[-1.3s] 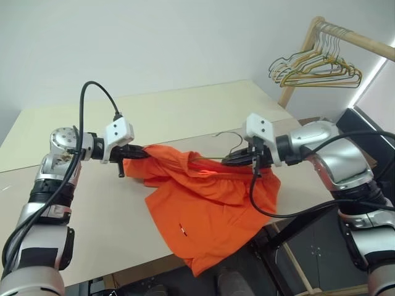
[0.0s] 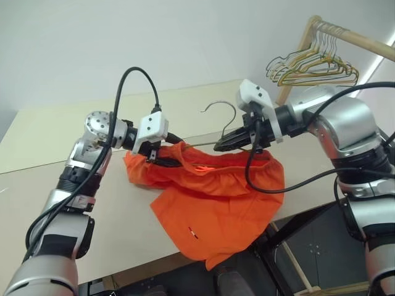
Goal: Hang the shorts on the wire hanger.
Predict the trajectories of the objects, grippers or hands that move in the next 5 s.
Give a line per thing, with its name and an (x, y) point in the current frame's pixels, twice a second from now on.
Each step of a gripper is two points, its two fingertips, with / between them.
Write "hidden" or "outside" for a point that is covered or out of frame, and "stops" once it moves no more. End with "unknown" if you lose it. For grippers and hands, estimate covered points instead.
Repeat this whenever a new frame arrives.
orange shorts: (213, 195) (213, 194) (212, 193) (211, 191) (209, 189) (225, 188) (259, 184) (322, 161) (343, 170) (346, 176) (348, 183)
olive wire hanger: (221, 146) (222, 144) (220, 142) (220, 140) (222, 137) (256, 139) (314, 141) (386, 122) hidden hidden hidden
left gripper: (184, 142)/(183, 165) (181, 156)/(184, 160) (180, 155)/(183, 158) (181, 154)/(183, 157) (183, 154)/(185, 157) (191, 126)/(199, 137) (201, 86)/(218, 108) (204, 76)/(225, 96) (202, 76)/(224, 96) (189, 95)/(210, 116) (171, 119)/(192, 141)
right gripper: (215, 146)/(214, 149) (226, 138)/(223, 146) (266, 120)/(257, 145) (258, 153)/(253, 172) (252, 166)/(250, 170) (272, 175)/(270, 178) (307, 181)/(306, 183) (358, 157)/(357, 159) (382, 149)/(381, 151) (348, 143)/(342, 151) (303, 132)/(292, 147)

